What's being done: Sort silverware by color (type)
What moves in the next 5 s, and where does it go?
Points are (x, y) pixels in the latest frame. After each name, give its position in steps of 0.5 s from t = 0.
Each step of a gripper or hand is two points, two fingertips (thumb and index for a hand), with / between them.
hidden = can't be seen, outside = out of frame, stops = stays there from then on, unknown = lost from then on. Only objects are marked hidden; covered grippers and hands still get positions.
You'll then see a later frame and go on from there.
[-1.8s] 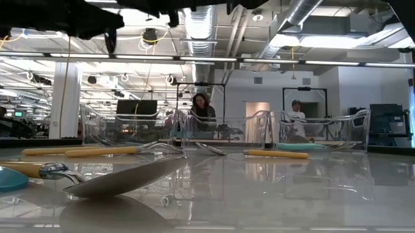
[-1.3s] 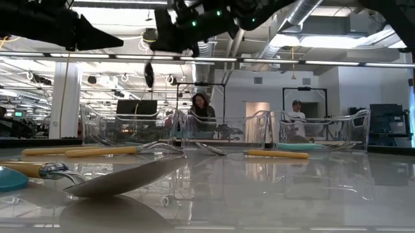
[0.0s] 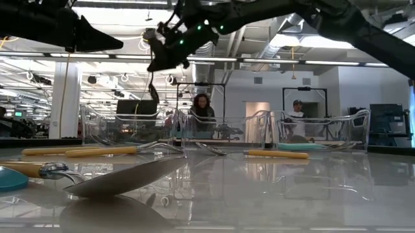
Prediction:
gray-handled spoon: (152, 67) (151, 91) (149, 113) (148, 142) stops
blue-handled spoon: (6, 178) (6, 178) (6, 178) (6, 178) (6, 178) (6, 178) (6, 178) (6, 178) (4, 176) (2, 174) (46, 44)
robot's left gripper: (121, 46)/(123, 46) (121, 47)/(123, 46) (121, 48)/(123, 46) (121, 48)/(122, 47) (114, 16)/outside (35, 49)/outside outside outside outside outside (58, 38)/(58, 38)
robot's right gripper: (149, 72)/(151, 72) (143, 102)/(145, 102) (145, 106)/(147, 106) (143, 105)/(150, 107) (185, 21)/(190, 26) outside (192, 4)/(196, 11) (190, 12)/(194, 19) (190, 12)/(194, 19) (190, 12)/(194, 19) (198, 13)/(201, 20)

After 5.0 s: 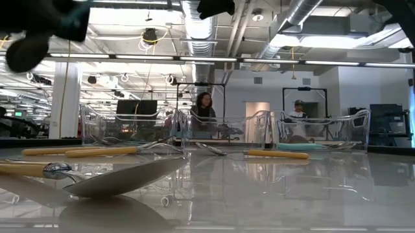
blue-handled spoon: (49, 34) (51, 26) (55, 19) (64, 17) (78, 20) (95, 20) (107, 15) (115, 16) (119, 17) (123, 20) (131, 24)
robot's left gripper: (62, 27)/(62, 27) (69, 8)/(69, 8) outside outside (103, 8)/(103, 8) (116, 12)/(116, 12) outside (131, 3)/(131, 3) (134, 6)/(134, 6) (134, 7)/(134, 7) (142, 25)/(136, 19)
robot's right gripper: (198, 12)/(201, 20) (215, 43)/(216, 51) (258, 55)/(259, 61) (226, 30)/(228, 38) (158, 21)/(167, 36) outside/(142, 11) outside/(139, 17) outside/(136, 2) outside/(135, 1) (133, 1)/(134, 2) (134, 5)/(135, 7)

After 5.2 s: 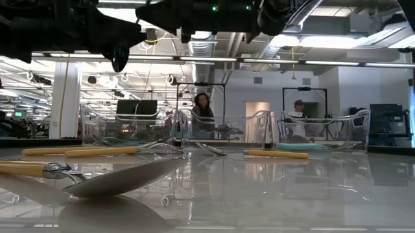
blue-handled spoon: (134, 27) (143, 35) (159, 53) (169, 68) (160, 87) (151, 106) (142, 127) (135, 143) stops
robot's left gripper: (146, 35)/(141, 28) (145, 45)/(139, 38) (137, 61)/(137, 56) (135, 67)/(134, 61) (133, 74)/(132, 67) (133, 76)/(130, 69) (133, 76)/(130, 69) (135, 61)/(126, 48) (134, 91)/(128, 86) (94, 110)/(87, 111) (93, 135)/(86, 142)
robot's right gripper: (138, 13)/(139, 14) (143, 24)/(144, 26) (155, 44)/(156, 45) (160, 64)/(161, 64) (147, 91)/(148, 91) (148, 103)/(149, 103) (146, 102)/(149, 102) (192, 30)/(193, 35) outside outside outside

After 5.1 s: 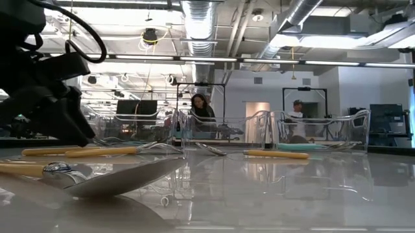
yellow-handled utensil: (88, 150) (88, 150) (90, 150) (97, 145) (110, 126) (132, 89) (113, 148) stops
robot's left gripper: (94, 134)/(88, 142) (88, 148)/(83, 154) (79, 156)/(78, 157) (87, 150)/(86, 150) (105, 126)/(105, 126) (129, 67)/(129, 67) (126, 55)/(126, 55) (118, 94)/(112, 94) (122, 119)/(117, 124) (118, 126)/(115, 128) (108, 145)/(104, 150)
robot's right gripper: outside outside outside outside outside outside outside/(318, 4) (305, 24)/(304, 34) (301, 46)/(300, 55) stops

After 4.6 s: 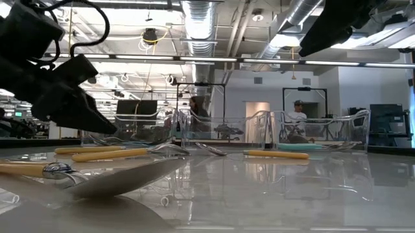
yellow-handled utensil: (112, 149) (112, 149) (112, 149) (113, 140) (123, 96) (126, 63) (129, 31) (129, 24) stops
robot's left gripper: (116, 129)/(113, 131) (108, 148)/(105, 153) (108, 159)/(107, 161) (114, 150)/(113, 150) (132, 95)/(132, 94) (137, 42)/(137, 40) (136, 22)/(135, 20) (135, 19)/(134, 16) stops
robot's right gripper: (300, 46)/(300, 55) (300, 46)/(300, 55) (301, 46)/(300, 55) (300, 45)/(299, 55) (288, 35)/(289, 46) (251, 33)/(253, 40) (240, 36)/(243, 47) (240, 30)/(242, 42) (240, 30)/(242, 43) (240, 31)/(242, 44) (240, 34)/(243, 47)

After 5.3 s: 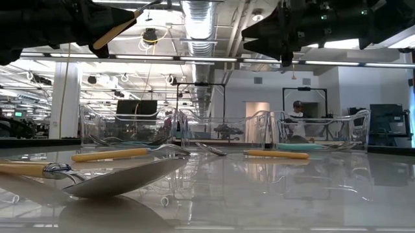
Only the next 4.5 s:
yellow-handled utensil: (128, 23) (128, 23) (128, 23) (128, 22) (124, 16) (124, 16) (124, 16) (125, 14) (127, 11) (128, 10)
hand on the left: outside outside outside outside (323, 48)/(313, 51) (291, 80)/(282, 79) (271, 101)/(265, 99) outside outside outside
robot's left gripper: (135, 18)/(134, 16) (135, 18)/(134, 16) (135, 18)/(134, 16) (135, 18)/(134, 16) (133, 10)/(132, 8) (133, 10)/(132, 7) (133, 10)/(132, 7) (132, 8)/(131, 6) (135, 10)/(134, 8) (138, 4)/(137, 2)
robot's right gripper: (240, 34)/(243, 48) (240, 36)/(243, 48) (240, 35)/(244, 49) (231, 34)/(236, 48) (190, 34)/(199, 49) (148, 22)/(158, 40) (140, 3)/(153, 24) outside/(153, 5) outside outside

